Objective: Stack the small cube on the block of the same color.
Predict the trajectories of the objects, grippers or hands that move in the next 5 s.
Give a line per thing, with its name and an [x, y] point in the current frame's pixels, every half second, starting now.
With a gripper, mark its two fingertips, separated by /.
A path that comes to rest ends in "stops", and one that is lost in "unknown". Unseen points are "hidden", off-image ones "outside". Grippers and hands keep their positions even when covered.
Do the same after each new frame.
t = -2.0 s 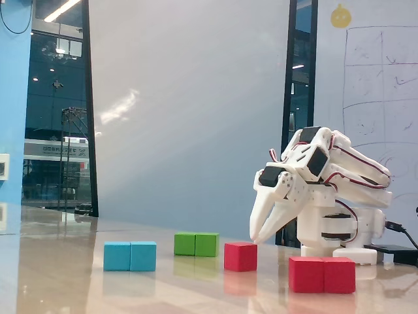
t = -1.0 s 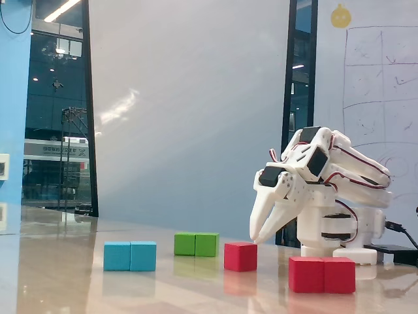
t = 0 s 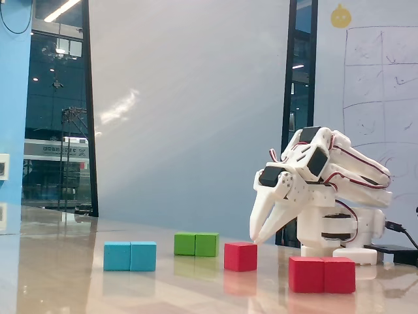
gripper: [257, 242]/[257, 242] [257, 242]/[257, 242] [246, 184]/[246, 184] [245, 193]/[245, 193] [250, 210]/[250, 210] [250, 212]/[239, 211] [259, 215]/[223, 217] [260, 238]/[223, 244] [255, 251]/[216, 257] [254, 252]/[215, 258] [250, 256]/[216, 260]

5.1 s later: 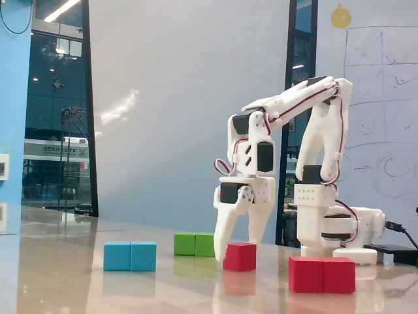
small red cube: [240, 256] [240, 256] [240, 256] [240, 256] [212, 231] [238, 206] [289, 182] [328, 188] [328, 220] [327, 239] [319, 244]
gripper: [250, 259]/[222, 262] [250, 262]/[233, 264] [250, 262]/[233, 264] [250, 262]/[233, 264] [223, 243]/[205, 240] [243, 211]/[230, 204] [294, 193]/[289, 187] [331, 200]/[332, 195] [331, 229]/[332, 229] [331, 247]/[332, 250] [320, 248]/[319, 251]

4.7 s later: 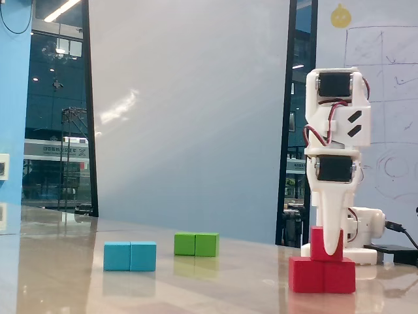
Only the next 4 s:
small red cube: [327, 244] [314, 243] stops
gripper: [331, 249]/[332, 252] [320, 248]/[319, 251] [320, 248]/[318, 253] [304, 247]/[298, 252] [230, 239]/[206, 242] [211, 236]/[182, 237] [235, 232]/[208, 234] [238, 235]/[222, 228] [250, 236]/[250, 236]

